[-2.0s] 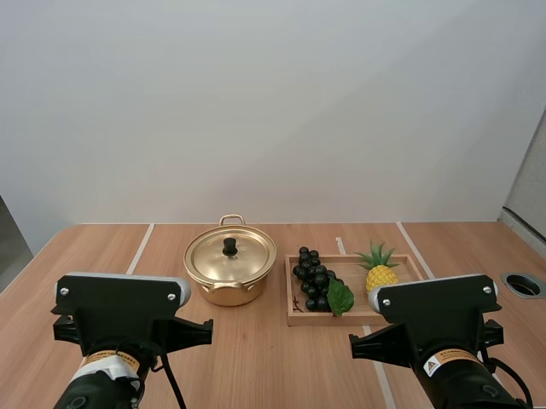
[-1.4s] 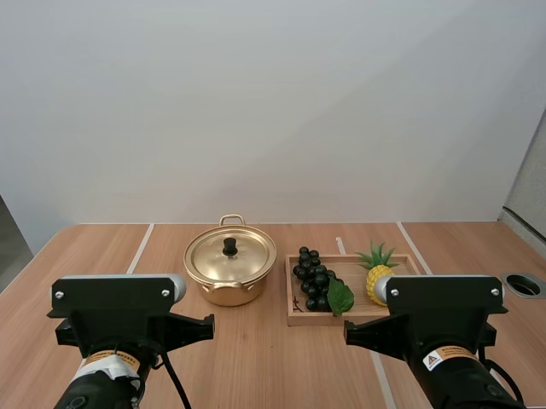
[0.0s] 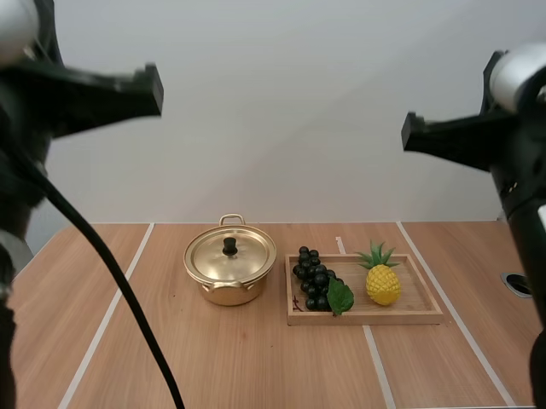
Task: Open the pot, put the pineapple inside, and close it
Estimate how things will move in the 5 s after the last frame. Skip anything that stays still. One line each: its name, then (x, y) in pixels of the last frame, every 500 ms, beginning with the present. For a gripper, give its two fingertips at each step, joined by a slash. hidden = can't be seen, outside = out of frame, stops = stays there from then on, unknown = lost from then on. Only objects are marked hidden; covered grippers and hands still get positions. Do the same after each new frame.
robot's left gripper: outside outside outside (170, 69)/(170, 69) (190, 131)/(190, 131) (220, 170)/(220, 170) (213, 193)/(242, 198) (218, 202)/(249, 209) (216, 216)/(247, 225) (216, 236)/(246, 243) (222, 238)/(251, 245)
robot's right gripper: (501, 55)/(501, 55) outside (454, 48)/(454, 48) (425, 128)/(425, 128) (411, 152)/(411, 152) (404, 182)/(405, 182) (405, 185)/(405, 185) (405, 185)/(405, 185) (400, 218)/(400, 218) stops

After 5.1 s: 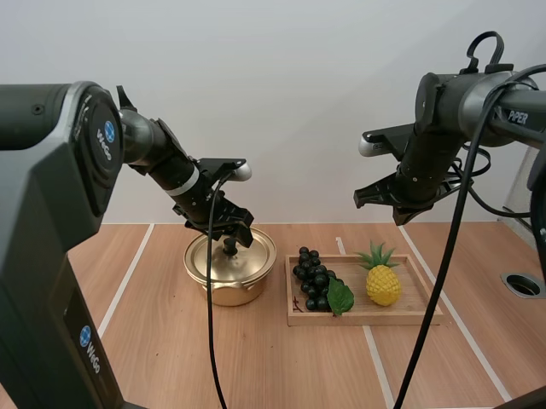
gold pot lid with black knob: (230, 254) (230, 254) (230, 254) (228, 227) (219, 160) (212, 117) (209, 111) (206, 104) (204, 102) (205, 104) (205, 108)
robot's left gripper: (222, 238)/(251, 245) (223, 244)/(251, 250) (230, 247)/(242, 250) (229, 240)/(240, 242) (220, 126)/(233, 131) (206, 88)/(222, 95) (203, 77)/(219, 84) (203, 77)/(219, 84) (203, 77)/(219, 84) (204, 80)/(220, 87) (204, 84)/(221, 90)
robot's right gripper: (400, 218)/(400, 218) (400, 218)/(400, 218) (400, 218)/(400, 218) (400, 218)/(400, 218) (401, 219)/(401, 219) (420, 219)/(435, 215) (390, 221)/(419, 219) (379, 211)/(423, 209) (373, 212)/(417, 214) (362, 226)/(404, 234) (363, 230)/(405, 237)

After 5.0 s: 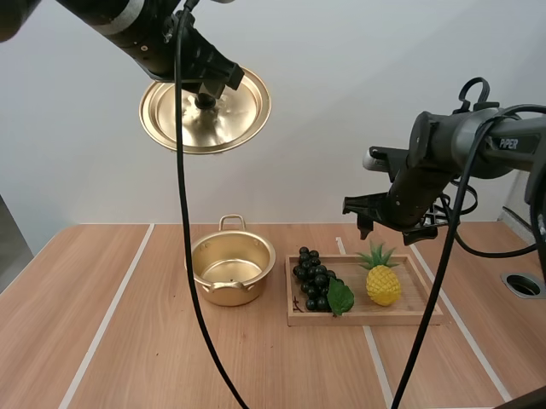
yellow toy pineapple: (381, 277) (381, 277) (382, 277) (384, 277) (386, 275) (387, 268) (392, 225) (396, 94) (307, 75) (243, 132) (239, 189)
robot's left gripper: (204, 84)/(221, 90) (204, 84)/(221, 90) (204, 84)/(221, 90) (204, 84)/(221, 90) (204, 84)/(221, 90) (195, 43)/(213, 51) outside outside outside outside outside
robot's right gripper: (363, 232)/(406, 239) (369, 267)/(412, 269) (367, 284)/(408, 284) (366, 292)/(406, 291) (372, 295)/(406, 292) (373, 289)/(406, 286) (376, 257)/(409, 253) (396, 89)/(436, 84) (286, 90)/(321, 90) (224, 154)/(255, 146) (231, 215)/(258, 203)

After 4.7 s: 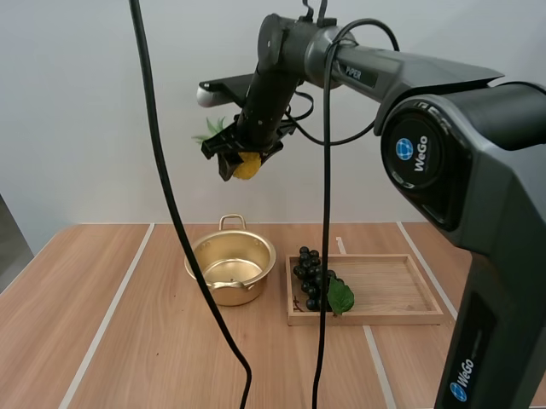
yellow toy pineapple: (234, 154) (241, 206) (236, 231) (232, 251) (233, 255) (234, 258) (236, 263) (237, 267) stops
robot's right gripper: (223, 175)/(253, 166) (234, 229)/(260, 216) (235, 256)/(260, 242) (224, 276)/(248, 261) (229, 284)/(252, 269) (229, 283)/(251, 267) (234, 280)/(256, 263) (233, 283)/(257, 263) (228, 248)/(252, 227) (231, 195)/(257, 174) (315, 93)/(349, 73)

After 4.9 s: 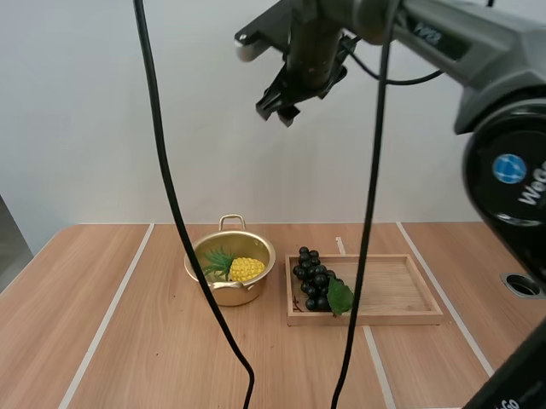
gold pot lid with black knob: hidden hidden hidden (188, 79) (212, 179) (218, 229) (224, 240) (227, 242) (230, 251) stops
robot's left gripper: outside outside outside (189, 73)/(206, 76) (215, 172)/(229, 175) (221, 216)/(234, 219) (223, 227)/(235, 230) (227, 225)/(240, 228) (229, 235)/(241, 238) (226, 245)/(257, 253) (227, 218)/(258, 228)
robot's right gripper: (289, 115)/(324, 90) (433, 41)/(433, 41) (433, 85)/(434, 85) (409, 149)/(409, 149) (403, 172)/(403, 172) (402, 180)/(402, 180) stops

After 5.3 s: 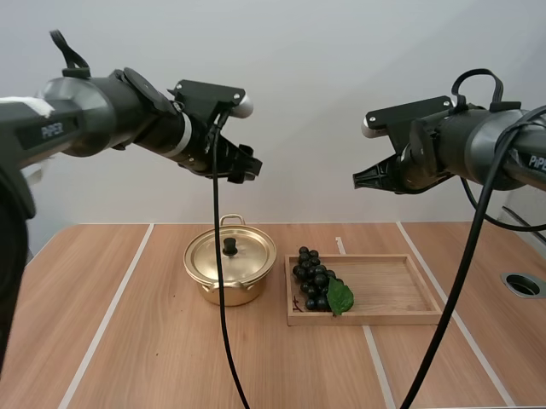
robot's left gripper: (221, 161)/(256, 171) (157, 85)/(157, 85) (95, 76)/(96, 76) (107, 140)/(108, 140) (148, 172)/(148, 172) (156, 209)/(156, 209) (154, 262)/(154, 262) (166, 299)/(166, 299) (172, 299)/(172, 299) (172, 299)/(172, 299) (173, 294)/(173, 294)
robot's right gripper: (401, 180)/(401, 180) (413, 118)/(413, 118) (442, 81)/(442, 81) (420, 131)/(420, 131) (412, 156)/(412, 156) (405, 225)/(405, 225) (386, 240)/(386, 240) (373, 304)/(373, 304) (380, 305)/(380, 305) (380, 305)/(380, 305) (373, 305)/(373, 305)

